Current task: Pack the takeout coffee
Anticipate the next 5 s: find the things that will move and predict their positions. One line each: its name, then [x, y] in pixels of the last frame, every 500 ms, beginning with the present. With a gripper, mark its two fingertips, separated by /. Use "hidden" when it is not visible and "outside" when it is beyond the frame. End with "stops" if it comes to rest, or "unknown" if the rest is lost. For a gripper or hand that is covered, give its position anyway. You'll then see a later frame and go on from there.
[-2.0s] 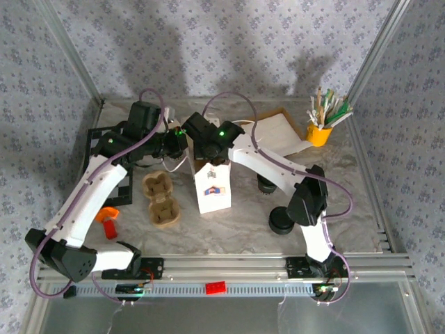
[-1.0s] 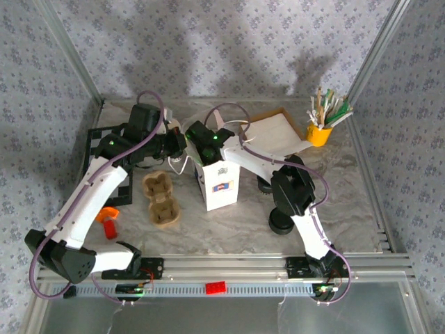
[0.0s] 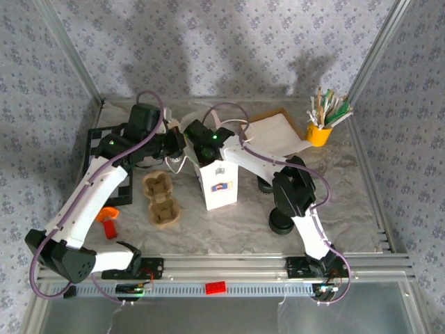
white paper bag: [212, 161] [212, 161] [210, 160] [208, 158] [205, 156] [205, 156] [205, 155] [207, 153] stops
brown pulp cup carrier: hidden [213, 166] [212, 164] [210, 161] [208, 159] [208, 159] [208, 159] [209, 157] stops
robot's left gripper: [183, 142]/[183, 142] [181, 142]/[181, 142] [182, 140]/[182, 140] [183, 134]/[185, 134] [175, 136]/[185, 135] [167, 146]/[180, 144] [179, 144]/[188, 143] [191, 137]/[193, 137] [181, 136]/[193, 135] [171, 141]/[185, 140] [169, 143]/[183, 142]
robot's right gripper: [207, 158]/[207, 158] [206, 150]/[206, 150] [206, 144]/[206, 144] [208, 139]/[208, 139] [209, 137]/[210, 137] [208, 141]/[209, 141] [211, 147]/[212, 147] [216, 144]/[216, 144] [222, 147]/[229, 145] [258, 163]/[278, 162] [263, 172]/[288, 175]

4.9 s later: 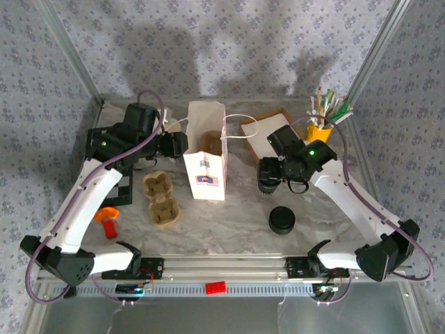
robot's right gripper: [264, 173]/[290, 176] [257, 174]/[282, 169] [258, 178]/[282, 171] [261, 177]/[280, 171] [260, 174]/[279, 174] [256, 172]/[279, 177] [256, 173]/[282, 168] [260, 176]/[282, 168] [259, 176]/[279, 169] [260, 175]/[277, 169] [261, 173]/[279, 173]

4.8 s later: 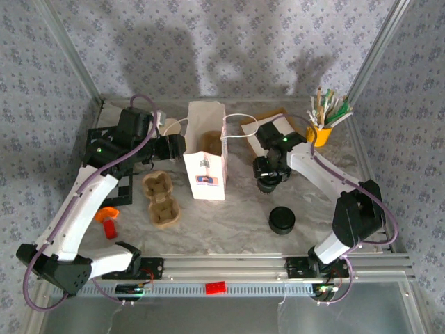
robot's left gripper: [165, 147]/[182, 144] [164, 147]/[181, 144] [164, 147]/[181, 144] [164, 148]/[181, 145] [163, 148]/[180, 145] [163, 147]/[179, 144] [163, 147]/[179, 144] [162, 147]/[178, 144] [157, 143]/[176, 139] [162, 141]/[182, 139] [171, 135]/[185, 134]

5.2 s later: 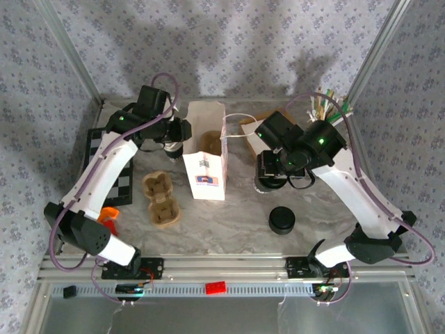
white paper bag: [207, 151] [207, 151] [208, 151] [208, 152] [214, 156] [230, 160] [229, 164] [225, 165] [220, 166] stops
brown pulp cup carrier: [211, 154] [211, 154] [209, 154] [205, 155] [211, 159] [227, 165] [227, 169] [224, 170] [220, 171] stops
black lidded coffee cup: [270, 177] [262, 168] [248, 160] [233, 151] [229, 143] [232, 150] [230, 155] [228, 156] [226, 159] [224, 161] [222, 163]
robot's left gripper: [179, 133]/[187, 132] [189, 131]/[190, 131] [191, 131]/[191, 131] [190, 132]/[190, 132] [196, 134]/[196, 134] [212, 142]/[213, 142] [211, 145]/[211, 145] [206, 146]/[206, 146] [202, 149]/[203, 147] [196, 149]/[196, 149] [192, 155]/[193, 154]
robot's right gripper: [264, 170]/[283, 171] [258, 161]/[278, 161] [252, 154]/[270, 155] [237, 140]/[255, 143] [228, 132]/[246, 136] [233, 142]/[251, 144] [223, 148]/[241, 148] [220, 149]/[238, 149] [219, 154]/[237, 153] [214, 154]/[231, 154] [206, 157]/[223, 157]

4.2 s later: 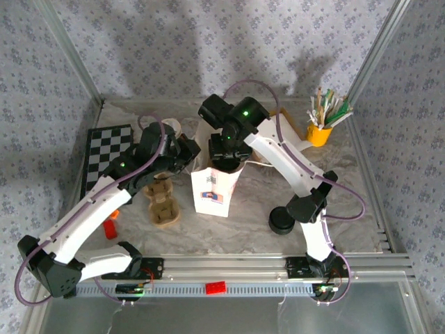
white paper bag: [218, 167] [219, 168] [220, 169] [221, 170] [223, 172] stops
robot's left gripper: [198, 148]/[198, 148] [192, 154]/[192, 154] [190, 153]/[194, 148] [187, 142]/[194, 136] [193, 140]/[194, 139] [193, 142]/[194, 142] [194, 144]/[194, 144] [194, 145]/[194, 145] [194, 145]/[194, 145] [194, 145]/[194, 145] [192, 148]/[192, 148]
robot's right gripper: [218, 155]/[236, 154] [209, 154]/[227, 154] [207, 159]/[225, 159] [210, 160]/[228, 159] [213, 154]/[230, 154] [211, 152]/[228, 152] [215, 150]/[232, 150] [216, 155]/[233, 154] [216, 157]/[233, 156] [217, 159]/[233, 157] [217, 161]/[233, 159]

